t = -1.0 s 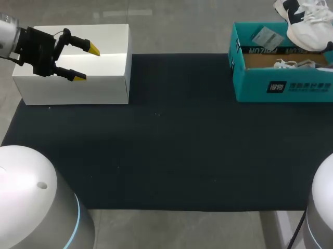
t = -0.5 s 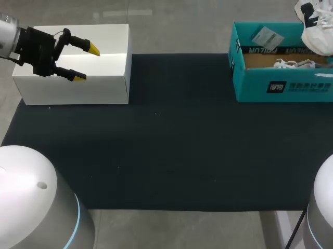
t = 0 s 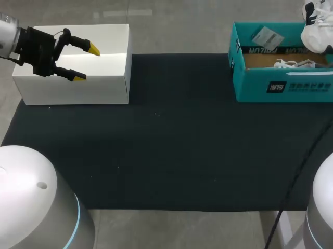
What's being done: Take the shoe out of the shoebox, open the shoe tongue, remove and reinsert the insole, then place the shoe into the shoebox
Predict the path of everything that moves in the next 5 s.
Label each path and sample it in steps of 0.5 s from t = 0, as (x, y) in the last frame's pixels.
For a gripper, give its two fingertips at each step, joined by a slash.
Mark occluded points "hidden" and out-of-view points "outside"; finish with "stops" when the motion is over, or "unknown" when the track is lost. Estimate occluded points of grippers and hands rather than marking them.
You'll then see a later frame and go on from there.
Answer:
white sneaker: (321, 24) (311, 20) (307, 15) (302, 10) (298, 5) (295, 16) (292, 26) (290, 34) (289, 43) (287, 50) (286, 53)
robot's right gripper: outside outside outside outside outside outside (331, 26)/outside (327, 33)/(331, 34) (325, 43)/(329, 43) (325, 48)/(328, 48) (322, 54)/(326, 54)

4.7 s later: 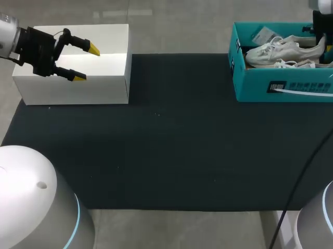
robot's left gripper: (99, 55)/(87, 77) (99, 55)/(87, 77) (99, 55)/(87, 77) (99, 55)/(87, 77) (99, 55)/(87, 77) (99, 55)/(87, 76) (111, 26)/(101, 54) (107, 22)/(106, 51) (103, 23)/(112, 49) (99, 21)/(116, 39) (98, 29)/(119, 36)
robot's right gripper: (323, 51)/(327, 51) (322, 56)/(326, 56) (319, 54)/(330, 54) (314, 45)/(329, 45) (306, 33)/(328, 35) (301, 25)/(327, 27) (296, 32)/(323, 33) (298, 33)/(325, 35) (298, 34)/(326, 35) (293, 49)/(320, 52) (289, 58)/(317, 60)

